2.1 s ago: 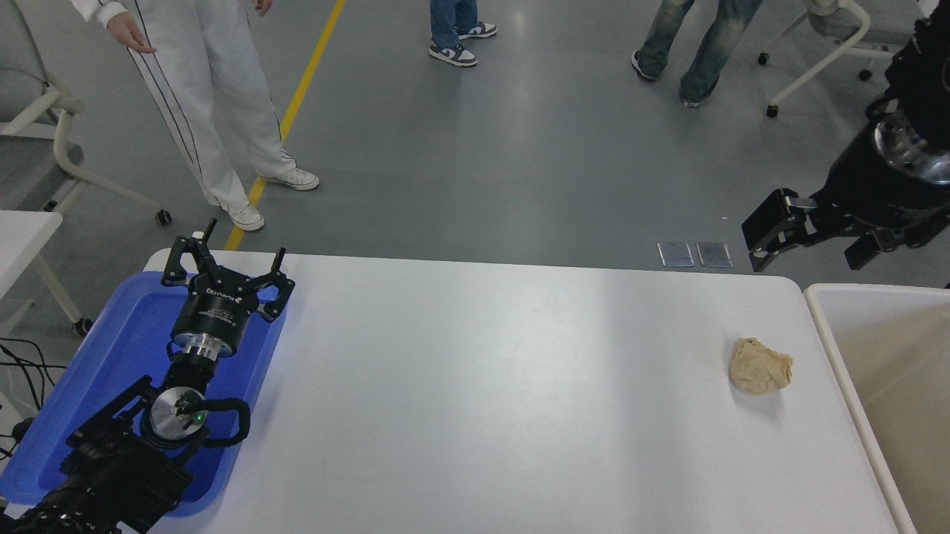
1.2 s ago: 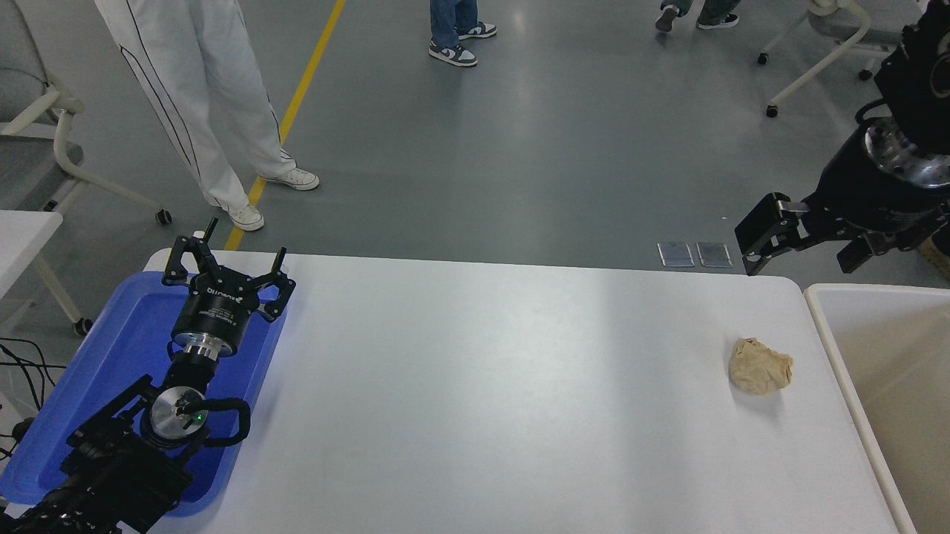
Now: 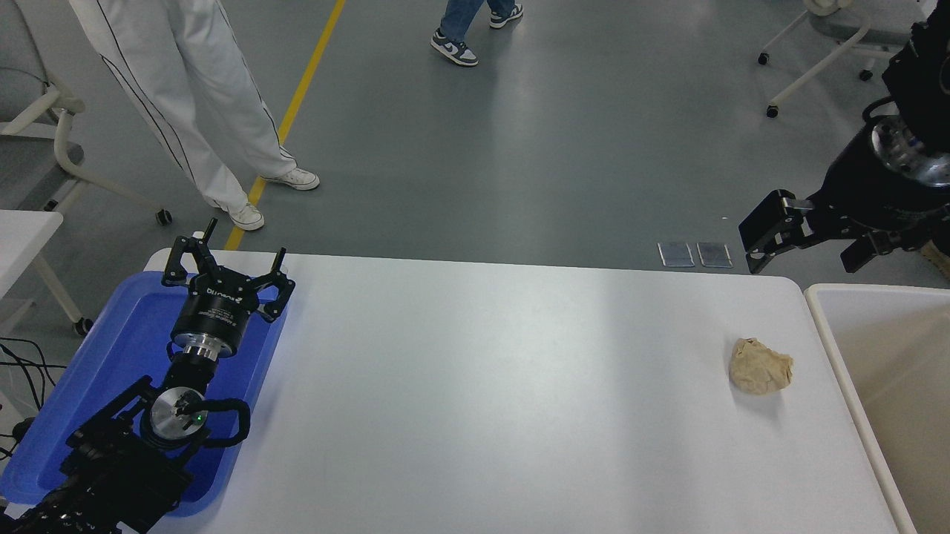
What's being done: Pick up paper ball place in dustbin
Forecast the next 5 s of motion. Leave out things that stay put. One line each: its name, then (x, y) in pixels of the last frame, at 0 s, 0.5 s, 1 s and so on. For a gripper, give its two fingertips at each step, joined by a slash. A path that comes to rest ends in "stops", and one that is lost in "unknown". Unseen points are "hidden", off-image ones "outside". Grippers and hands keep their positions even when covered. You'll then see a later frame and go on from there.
robot's right gripper: (758, 264)/(847, 263) (767, 266)/(857, 267) (773, 296)/(862, 298) (754, 298)/(831, 300) (751, 320)/(821, 325) (751, 342)/(818, 346) (736, 340)/(798, 345) (736, 343)/(797, 347) (744, 349)/(805, 353) (738, 358)/(798, 363) (733, 359)/(792, 365)

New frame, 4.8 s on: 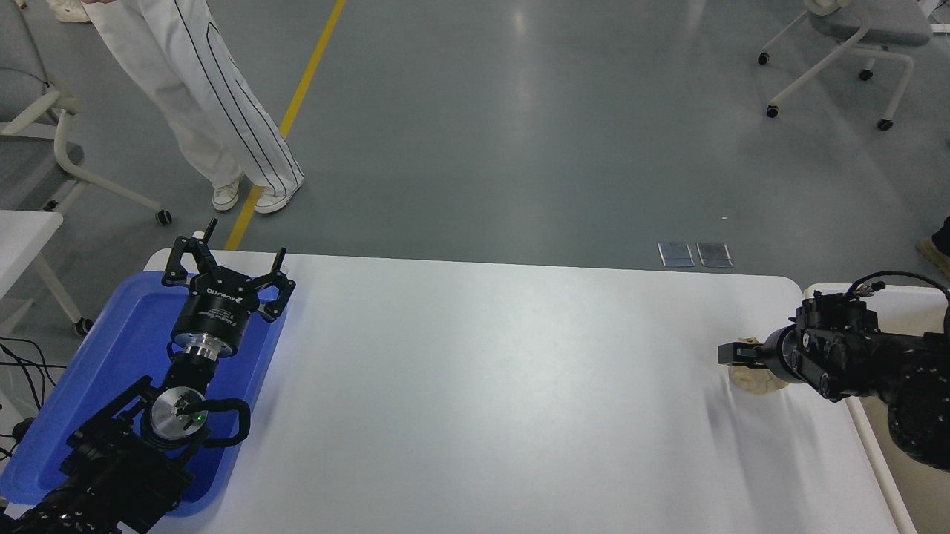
crumpled brown paper ball: (758, 366) (754, 365) (749, 365) (749, 365) (755, 364) (777, 371) (807, 389) (837, 347) (864, 256) (887, 202) (935, 205)
robot's right gripper: (734, 357)/(793, 363) (732, 359)/(788, 366) (730, 352)/(787, 363) (730, 355)/(786, 366) (757, 367)/(757, 367) (783, 368)/(783, 368) (800, 390)/(800, 390) (822, 371)/(822, 371) (855, 255)/(855, 255) (861, 201)/(861, 201) outside

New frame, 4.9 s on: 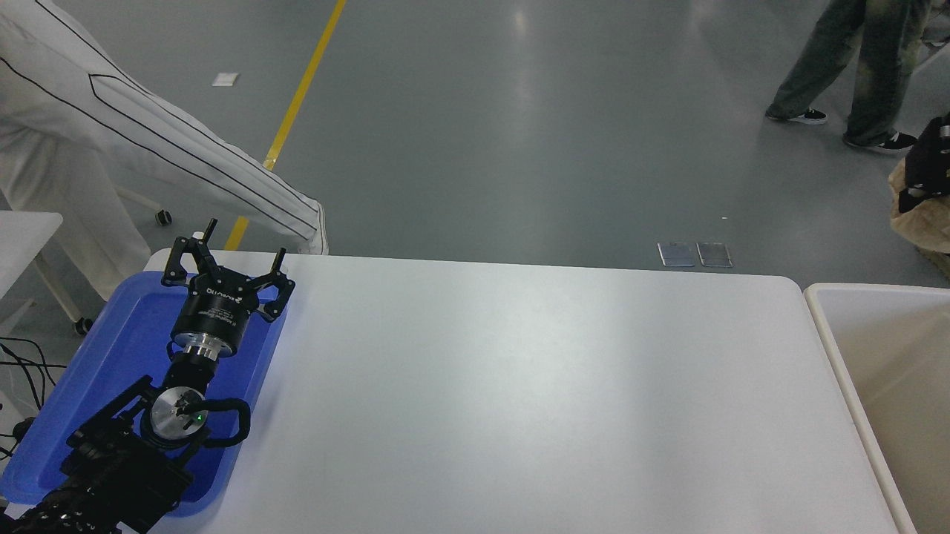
robot's right gripper: (940, 209)/(940, 209) outside outside outside outside outside outside outside outside outside (924, 281)/(926, 339)

